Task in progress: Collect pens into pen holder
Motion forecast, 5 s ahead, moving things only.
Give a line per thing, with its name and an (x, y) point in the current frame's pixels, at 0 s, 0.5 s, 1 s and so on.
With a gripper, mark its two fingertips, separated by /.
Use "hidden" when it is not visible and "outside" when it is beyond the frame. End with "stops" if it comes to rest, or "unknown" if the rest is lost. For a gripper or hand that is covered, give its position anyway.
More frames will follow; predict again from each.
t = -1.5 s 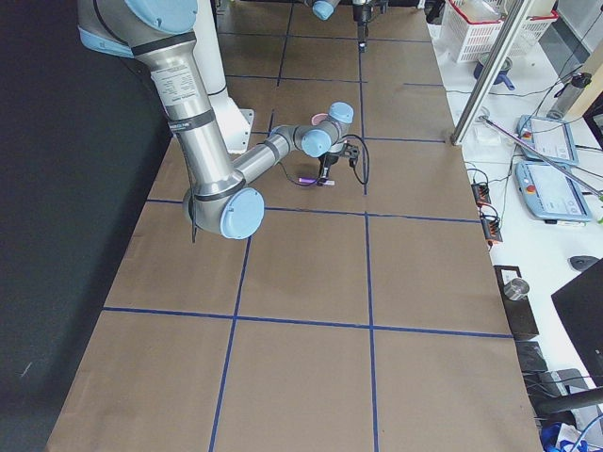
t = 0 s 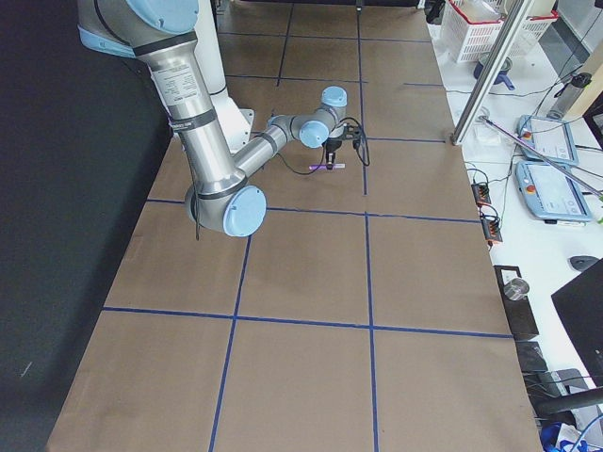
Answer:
purple pen: (327, 167) (337, 151) (343, 133) (348, 112) (346, 98) (324, 106) (324, 111) (325, 116) (323, 122) (320, 126) (320, 126)
robot's left gripper: (360, 11)/(358, 16) (346, 5)/(344, 11) stops
robot's right gripper: (330, 165)/(330, 169) (340, 152)/(339, 155) (353, 125)/(353, 129) (363, 105)/(364, 108) (347, 95)/(348, 98) (325, 105)/(326, 108) (324, 110)/(325, 113) (328, 114)/(328, 117) (328, 116)/(328, 119) (328, 109)/(329, 119) (345, 101)/(348, 118)

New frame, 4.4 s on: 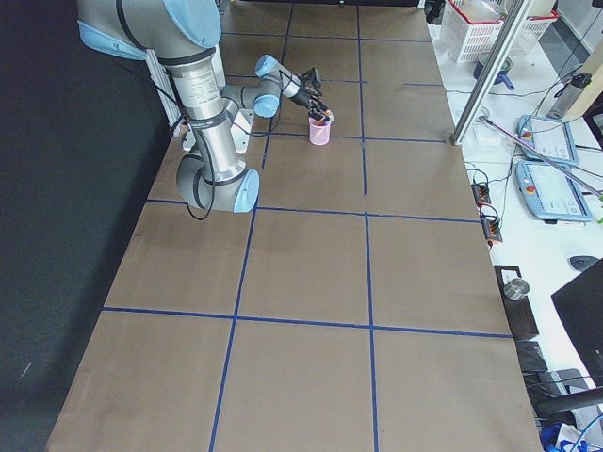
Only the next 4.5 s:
robot's left gripper: (343, 2)/(341, 9) (343, 2)/(341, 9) (343, 2)/(341, 9) (343, 2)/(341, 9) (342, 2)/(340, 9) (341, 2)/(340, 9) (337, 2)/(335, 9) outside/(330, 6) stops
robot's right gripper: (328, 111)/(329, 119) (341, 99)/(343, 116) (360, 127)/(363, 145) (374, 190)/(381, 212) (362, 262)/(370, 292) (339, 295)/(343, 329) (333, 303)/(336, 338) (333, 303)/(336, 338) (334, 306)/(337, 342) (332, 308)/(336, 343)

